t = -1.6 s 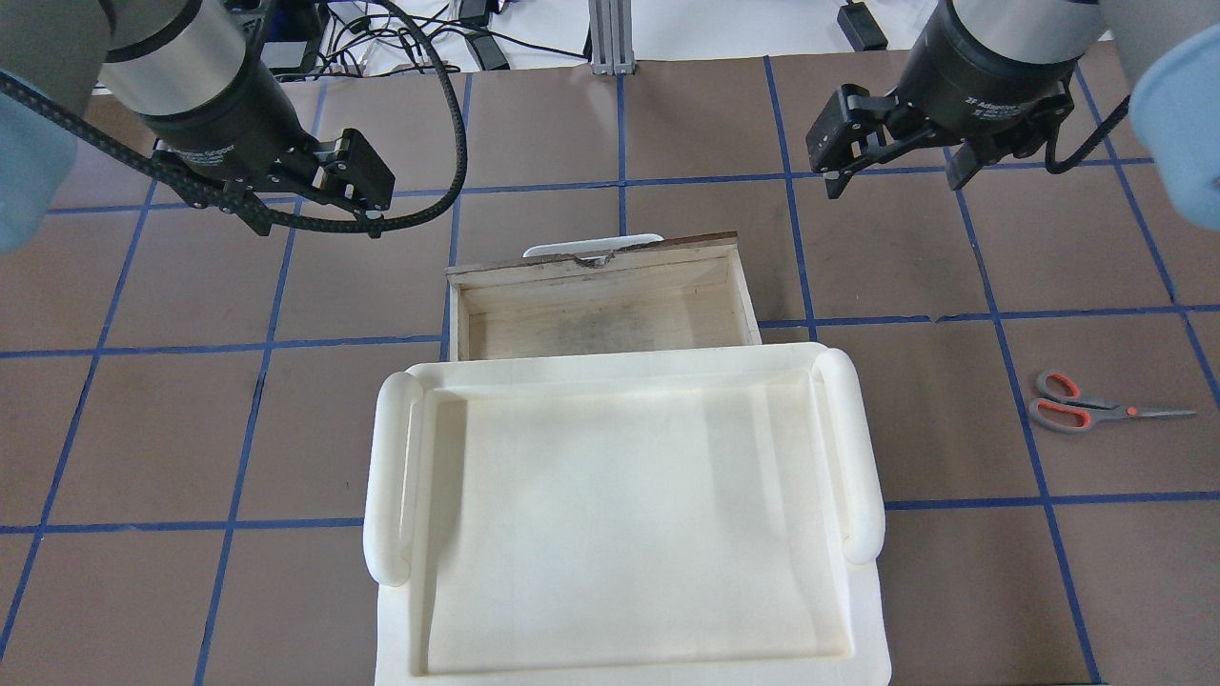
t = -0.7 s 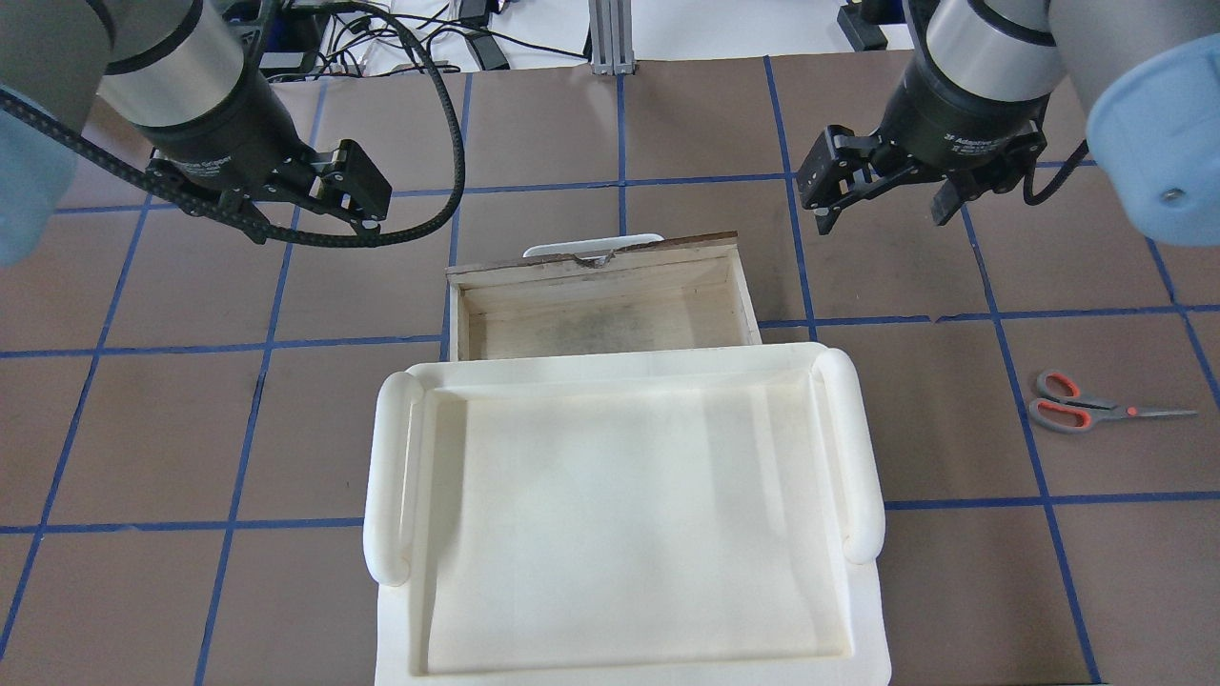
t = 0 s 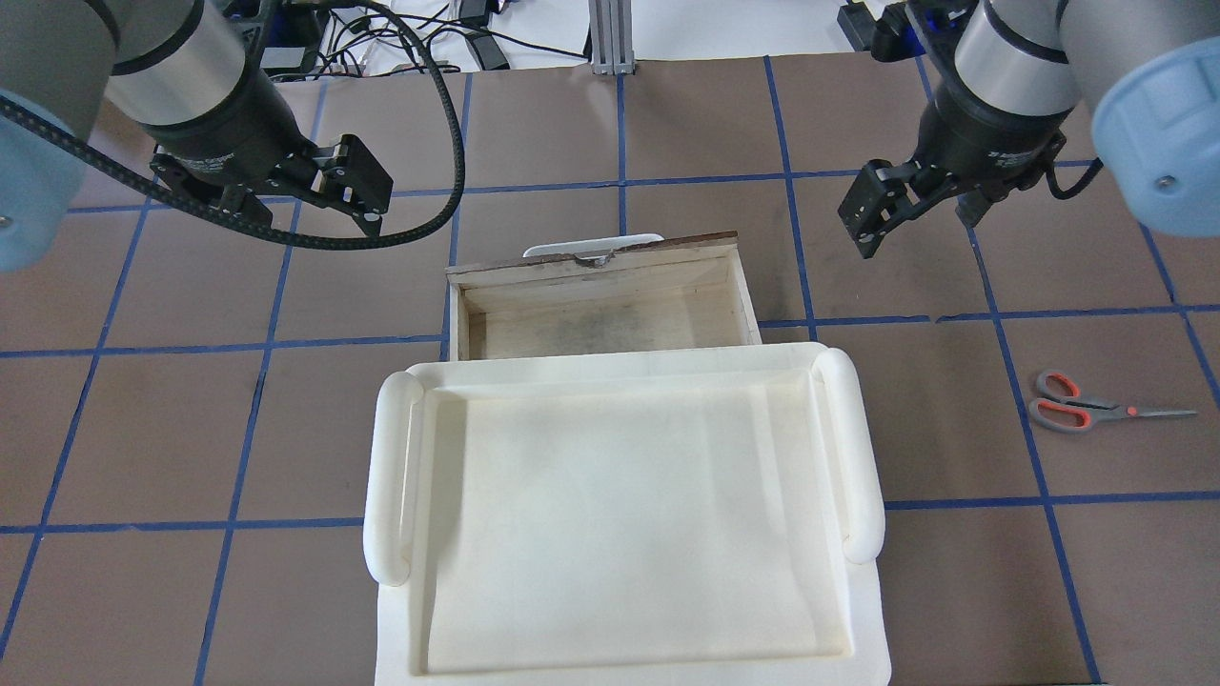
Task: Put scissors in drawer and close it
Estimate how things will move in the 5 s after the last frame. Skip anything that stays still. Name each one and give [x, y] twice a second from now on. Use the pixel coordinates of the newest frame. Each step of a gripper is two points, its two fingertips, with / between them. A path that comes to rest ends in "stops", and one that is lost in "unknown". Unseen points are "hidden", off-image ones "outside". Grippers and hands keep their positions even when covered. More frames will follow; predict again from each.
orange and grey scissors: [1100, 406] [1100, 406] [1100, 406] [1100, 406] [1100, 406] [1100, 406] [1100, 406] [1100, 405] [1107, 399] [1078, 357] [1005, 280]
right gripper: [867, 257]/[968, 227] [989, 332]/[1045, 283] [1111, 407]/[1121, 339] [1154, 465]/[1143, 392] [1143, 469]/[1133, 400] [1131, 458]/[1119, 395] [1115, 445]/[1103, 389] [1105, 428]/[1097, 389] [1110, 411]/[1106, 387] [1082, 370]/[1078, 346] [1013, 296]/[1010, 269]

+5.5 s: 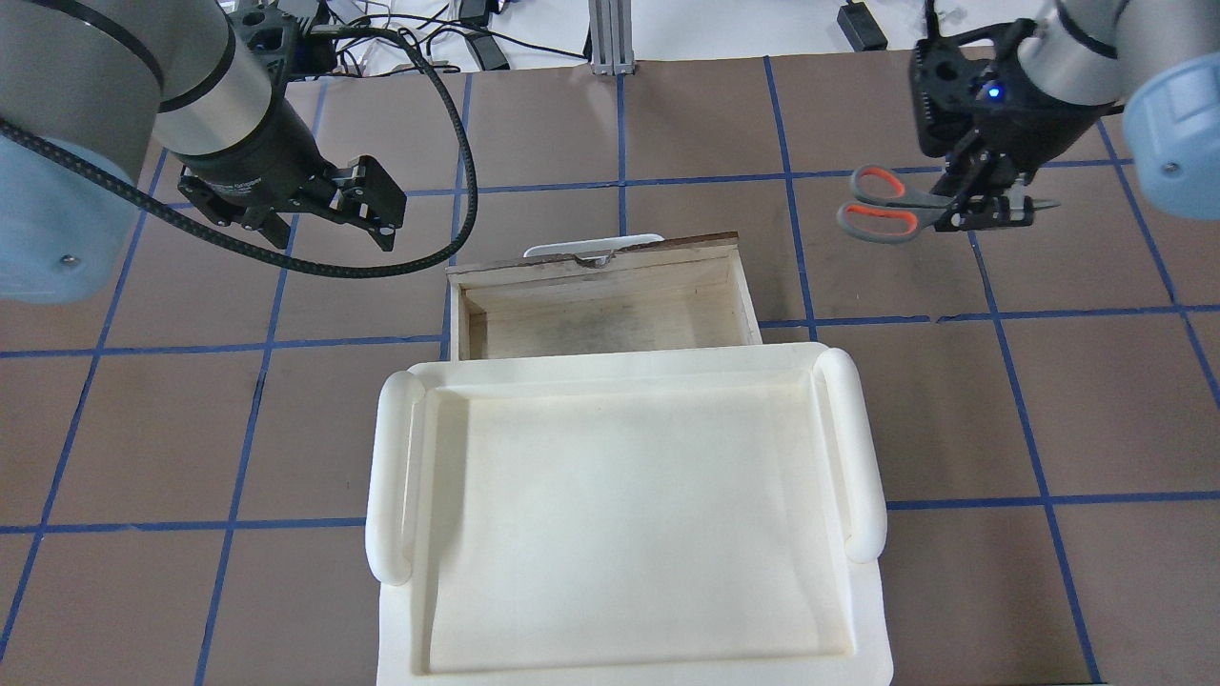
orange and grey scissors: [932, 204] [710, 258] [608, 283] [593, 316] [600, 337] stops
left gripper: [280, 246]/[387, 250] [277, 244]/[384, 248] [276, 244]/[381, 248] [276, 244]/[381, 246] [276, 244]/[381, 246] [276, 244]/[381, 246] [273, 243]/[379, 247] [274, 237]/[380, 241] [310, 213]/[412, 219] [405, 176]/[495, 187] [461, 191]/[546, 198]
right gripper: [945, 223]/[942, 192] [742, 278]/[739, 246] [628, 303]/[626, 273] [601, 330]/[599, 302] [604, 341]/[603, 301] [655, 305]/[662, 255] [765, 230]/[810, 184] [803, 214]/[898, 169] [802, 204]/[921, 176] [800, 198]/[925, 188] [798, 196]/[923, 186]

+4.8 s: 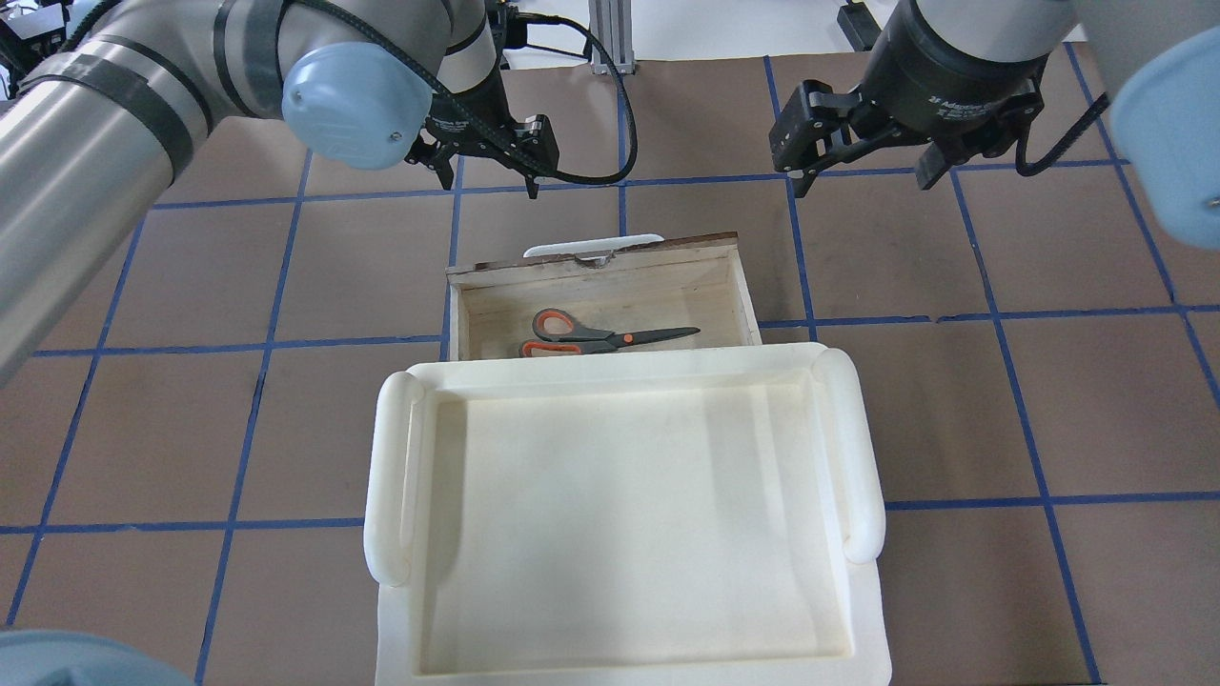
left gripper: [446, 189]/[532, 198] [484, 196]/[568, 198] [505, 204]/[588, 201] [518, 210]/[600, 204] [536, 217]/[618, 211] [540, 228]/[621, 222] [541, 236]/[621, 231] [540, 245]/[621, 239] [540, 254]/[622, 248] stops
right gripper: [799, 196]/[923, 187] [797, 195]/[923, 185] [798, 193]/[923, 185] [799, 192]/[923, 185] [807, 190]/[931, 183] [811, 189]/[937, 181] [815, 189]/[941, 182] [821, 192]/[948, 184] [827, 195]/[955, 187] [830, 199]/[957, 191] [832, 204]/[960, 195]

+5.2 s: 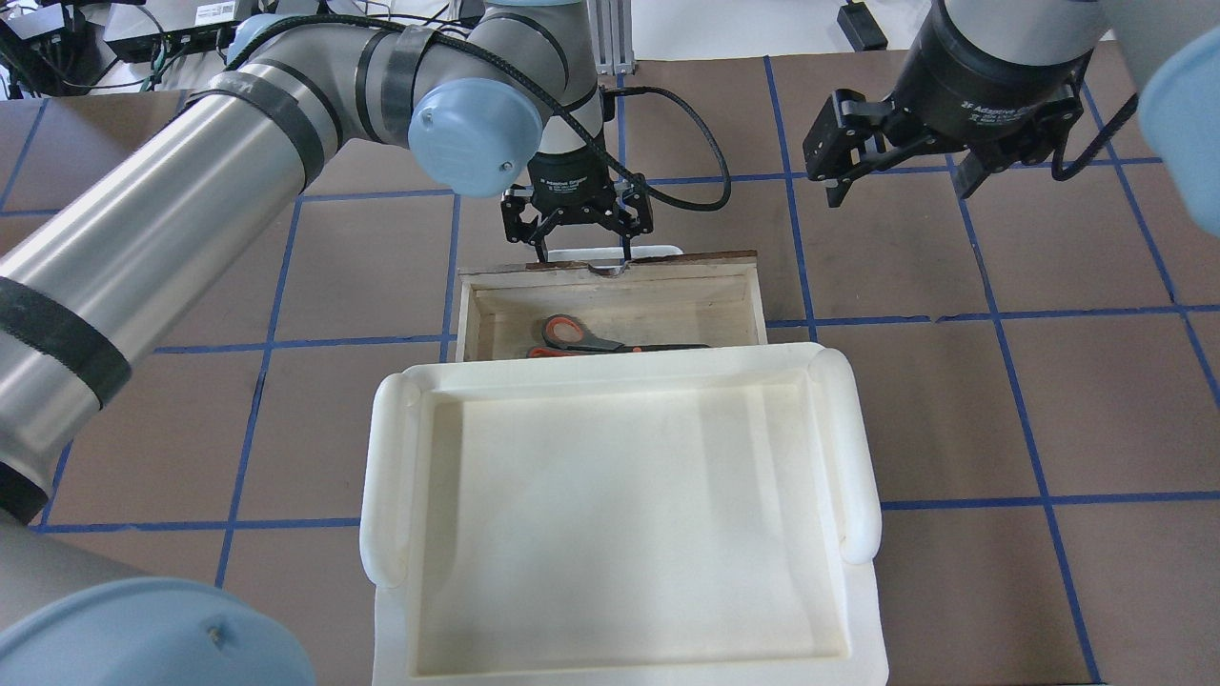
wooden drawer with white handle: [610, 332] [610, 334] [610, 335] [610, 335] [610, 336] [612, 344] [611, 362] [610, 381] [612, 409] [612, 434] hidden
left gripper: [541, 263]/[627, 257] [542, 239]/[626, 232] [546, 225]/[627, 218] [555, 232]/[633, 227] [554, 245]/[633, 239] [551, 262]/[631, 256] [548, 281]/[629, 275] [544, 301]/[626, 295] [536, 330]/[621, 323] [527, 354]/[614, 347] [523, 366]/[611, 360]

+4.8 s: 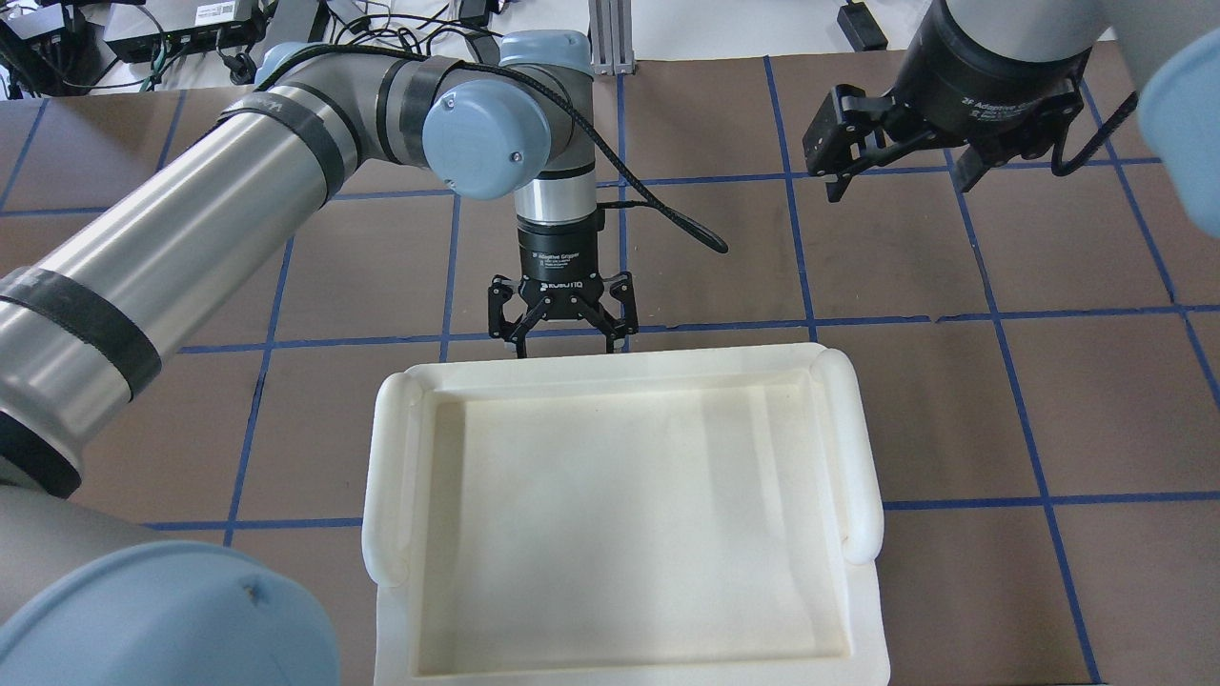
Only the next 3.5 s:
left gripper: [522, 364]/[610, 358] [524, 369]/[612, 363] [516, 339]/[604, 333] [508, 305]/[595, 300] [411, 206]/[505, 200] [314, 166]/[421, 164] [287, 166]/[399, 167] [279, 174]/[392, 178]

